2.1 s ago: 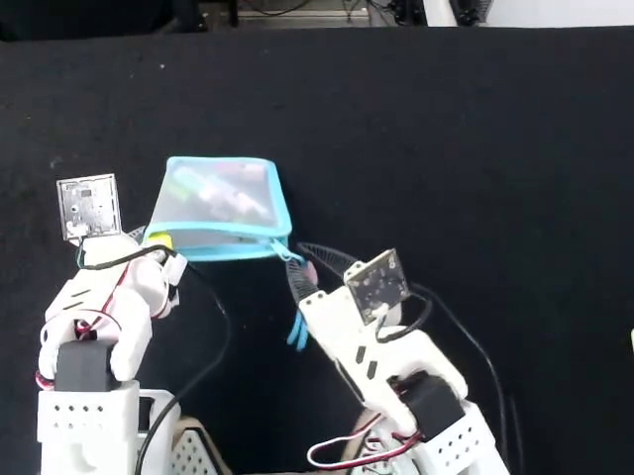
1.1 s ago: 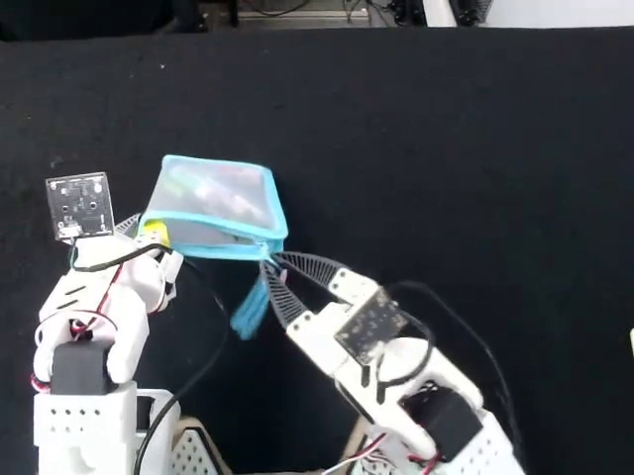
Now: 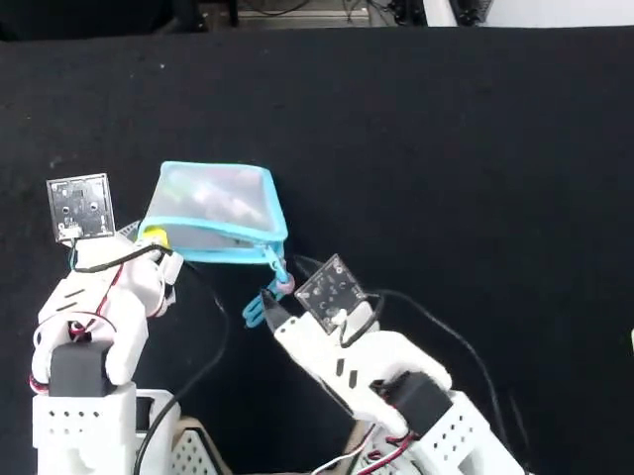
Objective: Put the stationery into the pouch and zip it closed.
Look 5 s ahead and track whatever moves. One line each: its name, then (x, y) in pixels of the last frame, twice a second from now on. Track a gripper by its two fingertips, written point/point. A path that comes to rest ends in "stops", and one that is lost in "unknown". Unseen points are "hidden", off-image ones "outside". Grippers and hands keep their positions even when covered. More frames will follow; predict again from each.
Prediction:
translucent pouch with blue zipper: (215, 213) (209, 215) (212, 217) (217, 216) (217, 217) (217, 217) (218, 219) (217, 218) (217, 218) (213, 213) (202, 208)
left gripper: (144, 219)/(153, 225) (140, 220)/(149, 227) (138, 219)/(147, 226) (142, 220)/(151, 226) (142, 220)/(151, 226) (142, 220)/(151, 226) (144, 220)/(153, 227) (144, 220)/(153, 227) (144, 220)/(153, 227) (139, 214)/(149, 220) (133, 201)/(143, 205)
right gripper: (261, 288)/(292, 257) (256, 282)/(279, 255) (269, 269)/(282, 253) (273, 265)/(285, 248) (274, 270)/(287, 250) (275, 271)/(286, 256) (278, 277)/(287, 261) (278, 272)/(291, 253) (278, 271)/(288, 257) (274, 254)/(282, 246) (264, 223)/(271, 216)

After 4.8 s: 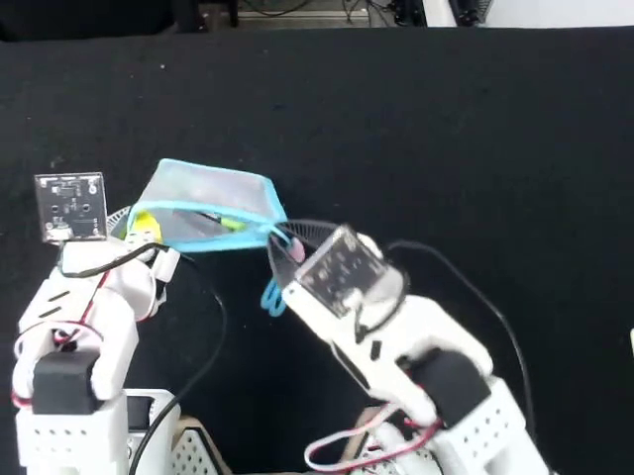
translucent pouch with blue zipper: (206, 206) (197, 211) (190, 233) (195, 233) (190, 221) (185, 211) (179, 202) (191, 185) (190, 224) (188, 226) (190, 220)
left gripper: (133, 206)/(143, 210) (134, 195)/(145, 197) (124, 191)/(184, 192) (113, 235)/(173, 242) (119, 274)/(168, 288) (122, 244)/(169, 253) (124, 215)/(170, 219) (138, 190)/(181, 194) (170, 240)/(220, 253) (201, 251)/(250, 271) (203, 247)/(251, 269)
right gripper: (269, 232)/(276, 224) (256, 211)/(263, 204) (244, 220)/(251, 213) (234, 201)/(241, 193) (211, 181)/(219, 174) (219, 218)/(227, 210) (227, 255)/(234, 246) (222, 244)/(229, 236) (221, 243)/(227, 235) (234, 231)/(240, 223) (234, 231)/(240, 223)

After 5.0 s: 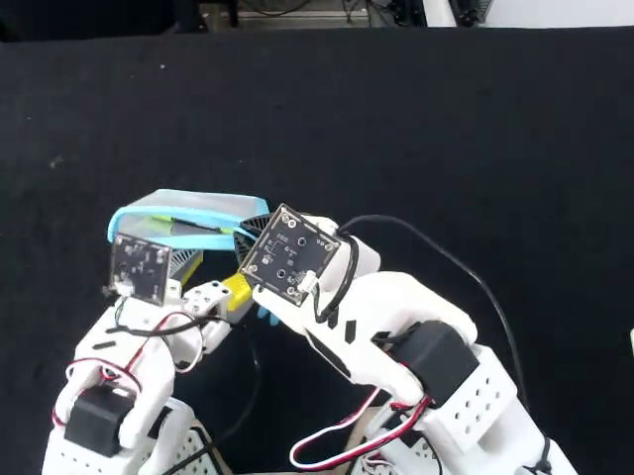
translucent pouch with blue zipper: (190, 220) (178, 195) (187, 176) (183, 170) (177, 167) (166, 174) (164, 182) (169, 186) (172, 187) stops
left gripper: (203, 247)/(251, 269) (173, 215)/(224, 234) (163, 190)/(223, 190) (170, 186)/(227, 180) (170, 186)/(223, 177) (158, 198)/(205, 198) (139, 214)/(188, 217) (135, 221)/(191, 217) (139, 222)/(197, 216) (139, 222)/(198, 216) (146, 223)/(204, 221)
right gripper: (234, 231)/(240, 223) (215, 209)/(221, 201) (235, 159)/(243, 152) (238, 162)/(246, 155) (230, 174)/(238, 166) (205, 199)/(212, 191) (184, 214)/(190, 205) (210, 244)/(226, 219) (233, 251)/(255, 220) (231, 231)/(254, 211) (230, 216)/(253, 203)

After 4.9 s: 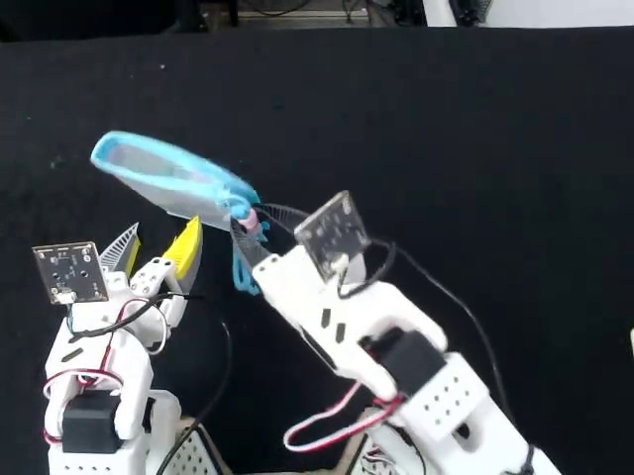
translucent pouch with blue zipper: (175, 181) (168, 192) (162, 196) (159, 180) (154, 190) (148, 203) (145, 193) (152, 187) (161, 177) (155, 183) (150, 194)
left gripper: (139, 222)/(198, 216) (174, 230)/(228, 240) (196, 231)/(246, 249) (162, 208)/(220, 212) (150, 227)/(212, 226) (168, 232)/(233, 240) (152, 219)/(215, 223) (138, 232)/(201, 232) (132, 235)/(195, 234) (148, 233)/(211, 236) (158, 233)/(221, 238)
right gripper: (230, 216)/(254, 204) (231, 218)/(249, 199) (232, 220)/(245, 196) stops

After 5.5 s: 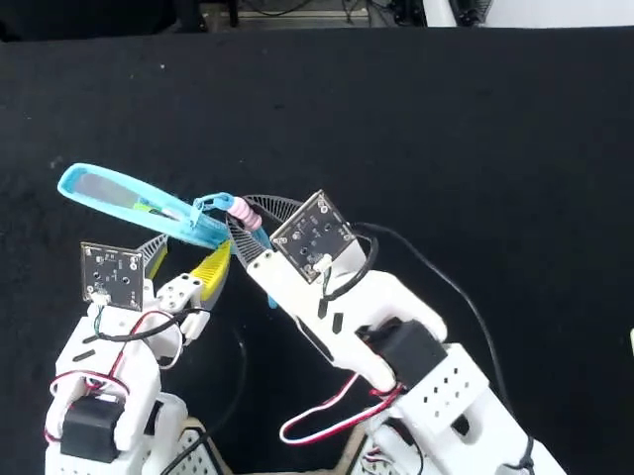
translucent pouch with blue zipper: (145, 205) (140, 199) (135, 191) (142, 178) (147, 173) (131, 184) (117, 178) (145, 158) (172, 166) (189, 171) (184, 173)
left gripper: (168, 233)/(231, 239) (169, 231)/(224, 241) (161, 227)/(214, 235) (137, 226)/(196, 225) (128, 228)/(188, 225) (148, 219)/(206, 218) (142, 209)/(197, 210) (155, 224)/(174, 222) (159, 230)/(172, 232) (163, 231)/(182, 239) (163, 226)/(193, 237)
right gripper: (226, 215)/(241, 196) (214, 227)/(228, 206) (211, 230)/(224, 209) (216, 222)/(230, 203) (213, 220)/(228, 202) (212, 220)/(227, 203) (209, 224)/(223, 205) (207, 225)/(222, 206) (214, 243)/(229, 224) (216, 255)/(230, 236) (211, 256)/(225, 237)

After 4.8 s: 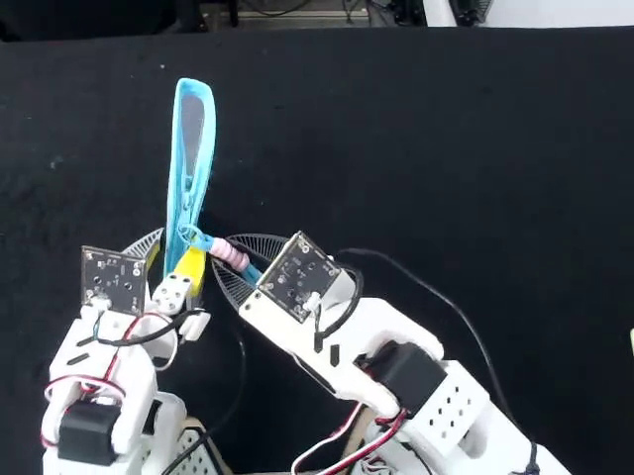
translucent pouch with blue zipper: (189, 173) (176, 173) (180, 181) (181, 182) (175, 182) (180, 184) (206, 193) stops
left gripper: (164, 228)/(198, 241) (160, 225)/(185, 232) (165, 230)/(184, 237) (167, 232)/(184, 238) (164, 233)/(182, 239) (168, 235)/(186, 242) (188, 243)/(204, 252) stops
right gripper: (211, 256)/(225, 237) (211, 256)/(225, 237) (237, 232)/(254, 214) (236, 234)/(252, 214) (201, 267)/(217, 236) (192, 281)/(213, 240) (193, 277)/(216, 243) (210, 268)/(218, 252) (231, 244)/(237, 230) (225, 243)/(234, 222) (217, 245)/(230, 215)

